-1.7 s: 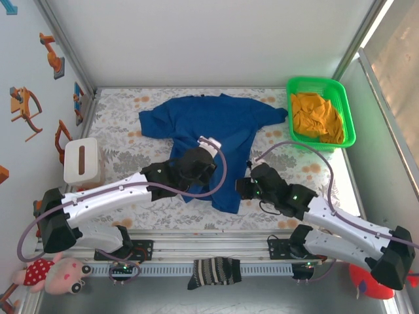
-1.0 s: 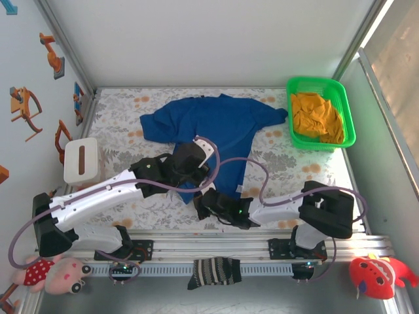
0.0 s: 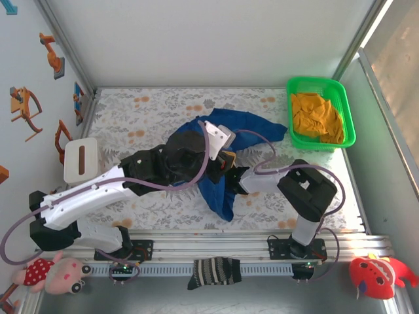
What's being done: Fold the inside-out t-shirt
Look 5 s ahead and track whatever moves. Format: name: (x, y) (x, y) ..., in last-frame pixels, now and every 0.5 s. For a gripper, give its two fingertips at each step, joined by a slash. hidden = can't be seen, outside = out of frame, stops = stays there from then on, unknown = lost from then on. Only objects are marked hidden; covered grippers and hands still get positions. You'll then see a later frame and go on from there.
blue t-shirt: (221, 150) (227, 154) (234, 158) (235, 161) (231, 163) (225, 164) (222, 148) (219, 134) (218, 132) (221, 139) (227, 152)
robot's left gripper: (234, 155)/(234, 155) (280, 158)/(280, 158) (291, 161)/(291, 161) (300, 159)/(300, 159) (287, 152)/(287, 152) (204, 115)/(204, 115) (149, 137)/(149, 137) (158, 137)/(175, 127) (196, 152)/(214, 147) (170, 160)/(189, 154) (190, 151)/(210, 152)
robot's right gripper: (203, 161)/(203, 161) (209, 149)/(214, 150) (201, 144)/(216, 151) (208, 142)/(225, 153) (219, 149)/(225, 153) (211, 156)/(211, 156) (202, 136)/(202, 136) (209, 107)/(209, 107) (208, 109)/(208, 109) (220, 87)/(220, 87) (220, 127)/(220, 127)

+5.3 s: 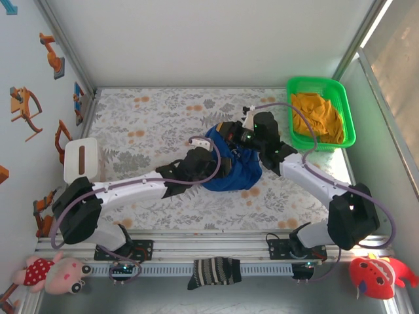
blue t-shirt: (230, 160) (223, 157) (198, 154) (206, 156) (205, 156) (205, 155) (219, 152) (222, 152) (222, 152) (220, 152) (216, 153)
robot's left gripper: (206, 158)/(227, 161) (211, 138)/(211, 138) (202, 125)/(202, 125) (204, 130)/(204, 130) (204, 131)/(204, 131) (202, 129)/(202, 129) (182, 140)/(189, 137) (187, 133)/(200, 131) (197, 138)/(214, 139) (211, 133)/(211, 133) (199, 131)/(199, 131)
robot's right gripper: (217, 128)/(217, 128) (220, 121)/(220, 121) (230, 123)/(235, 127) (217, 139)/(223, 140) (224, 129)/(231, 132) (214, 142)/(219, 143) (228, 124)/(228, 124) (224, 122)/(224, 122) (224, 124)/(224, 124) (236, 131)/(236, 131) (243, 161)/(245, 163)

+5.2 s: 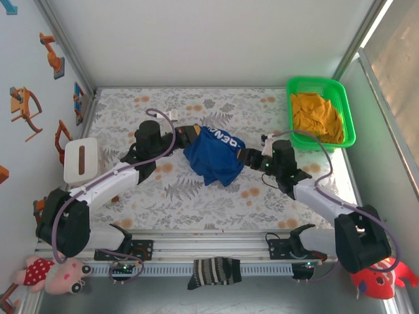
blue t-shirt: (214, 153) (215, 156) (216, 153) (216, 151) (217, 151) (217, 152) (212, 154) (204, 156) (205, 154) (210, 143) (218, 152)
robot's left gripper: (199, 129)/(199, 129) (199, 136)/(199, 136) (187, 162)/(187, 162) (170, 161)/(185, 160) (188, 153)/(203, 155) (209, 155)/(209, 155) (201, 131)/(201, 131) (198, 131)/(198, 131) (198, 130)/(198, 130) (173, 119)/(174, 119) (173, 134)/(188, 131)
robot's right gripper: (238, 153)/(245, 155) (222, 144)/(237, 145) (227, 132)/(227, 132) (223, 127)/(223, 127) (223, 134)/(223, 134) (225, 137)/(225, 137) (238, 145)/(241, 150) (229, 143)/(240, 144) (208, 154)/(217, 156) (220, 129)/(220, 129) (219, 132)/(219, 132)

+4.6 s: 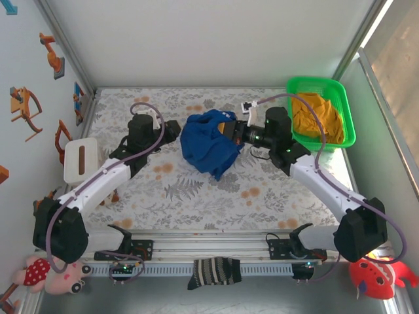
blue t-shirt: (211, 141) (219, 154) (216, 155) (213, 155) (211, 156) (211, 156) (210, 156) (213, 158) stops
robot's left gripper: (173, 125)/(178, 124) (179, 134)/(194, 133) (196, 134)/(212, 137) (201, 128)/(201, 128) (200, 127)/(200, 127) (201, 129)/(201, 129) (193, 131)/(193, 131) (175, 135)/(188, 132) (191, 135)/(205, 136) (196, 142)/(208, 144) (204, 138)/(204, 138)
robot's right gripper: (219, 126)/(219, 126) (219, 132)/(219, 132) (218, 133)/(218, 133) (219, 140)/(221, 140) (229, 144)/(235, 145) (218, 140)/(228, 139) (218, 137)/(218, 137) (217, 140)/(217, 140) (217, 142)/(217, 142) (217, 142)/(217, 142) (226, 142)/(226, 142)

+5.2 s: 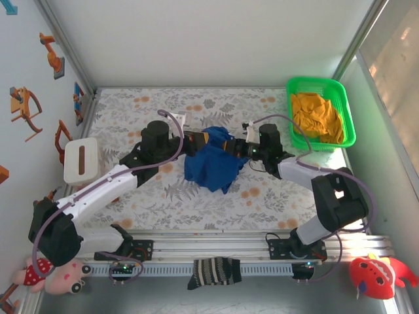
robot's left gripper: (207, 135)/(207, 135) (205, 131)/(205, 131) (205, 132)/(205, 132) (205, 132)/(205, 132) (192, 128)/(202, 129) (196, 138)/(209, 143) (205, 142)/(218, 144) (194, 135)/(194, 135) (197, 137)/(197, 137) (197, 138)/(197, 138) (193, 136)/(193, 136)
robot's right gripper: (223, 145)/(224, 146) (230, 138)/(239, 137) (212, 148)/(218, 145) (208, 141)/(212, 140) (213, 126)/(213, 126) (213, 122)/(213, 122) (212, 125)/(212, 125) (210, 118)/(217, 119) (216, 146)/(223, 146) (207, 138)/(217, 137) (215, 122)/(215, 122)

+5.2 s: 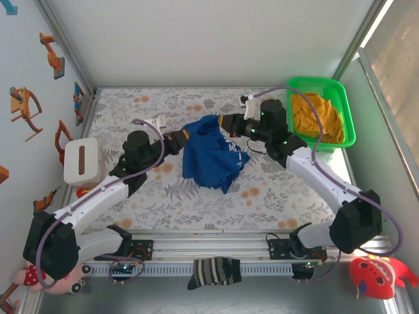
blue t-shirt: (212, 154) (214, 156) (216, 158) (216, 158) (214, 157) (214, 157) (214, 153) (216, 157) (217, 161) stops
robot's left gripper: (188, 132)/(188, 132) (180, 137)/(192, 137) (190, 136)/(207, 143) (197, 128)/(203, 130) (203, 131)/(203, 131) (202, 132)/(202, 132) (190, 128)/(190, 128) (176, 135)/(187, 132) (193, 122)/(203, 121) (213, 126)/(220, 125) (219, 126)/(223, 125)
robot's right gripper: (219, 119)/(219, 119) (216, 116)/(216, 116) (216, 117)/(216, 117) (216, 118)/(216, 118) (219, 123)/(227, 126) (217, 144)/(229, 144) (223, 135)/(223, 135) (221, 129)/(221, 129) (220, 135)/(220, 135) stops

